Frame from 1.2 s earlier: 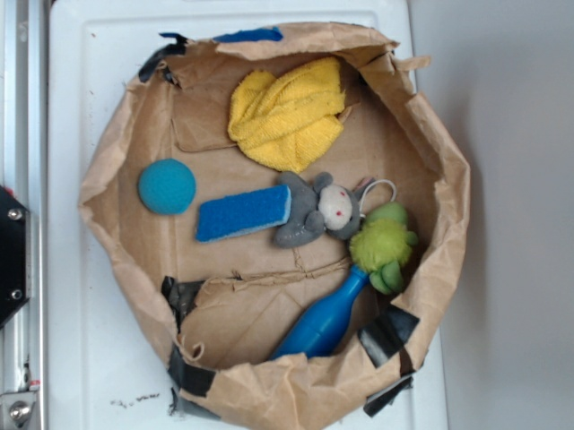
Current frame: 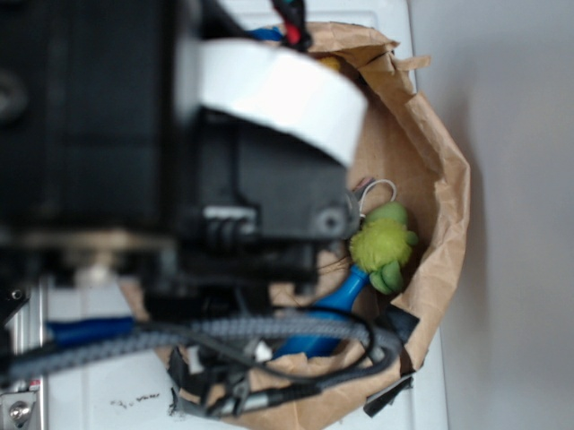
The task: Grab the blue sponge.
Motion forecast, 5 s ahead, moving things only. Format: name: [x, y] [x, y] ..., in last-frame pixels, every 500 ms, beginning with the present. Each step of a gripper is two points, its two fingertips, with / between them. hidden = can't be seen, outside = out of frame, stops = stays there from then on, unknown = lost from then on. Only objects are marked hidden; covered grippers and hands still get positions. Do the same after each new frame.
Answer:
black robot gripper: [256, 309]/[256, 139] [256, 280]/[263, 139] [251, 282]/[258, 139] [267, 278]/[274, 146] [291, 267]/[299, 152] [284, 236]/[293, 129] [255, 223]/[263, 117] [228, 249]/[230, 141] [248, 263]/[238, 161] [243, 244]/[235, 181] [244, 227]/[235, 186]

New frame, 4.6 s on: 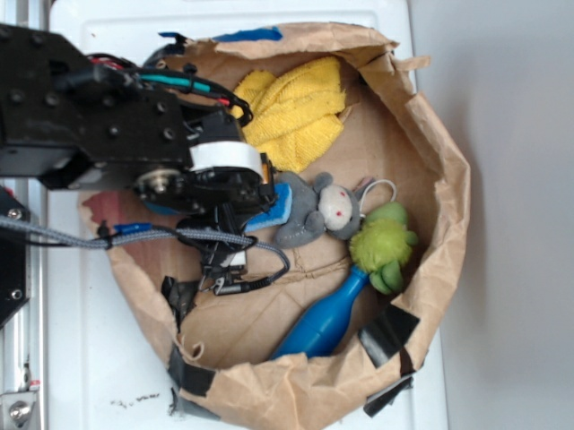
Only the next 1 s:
blue sponge: [245, 211] [245, 205] [234, 205]
black robot gripper: [242, 240]/[234, 185] [240, 227]/[233, 185] [220, 229]/[221, 181]

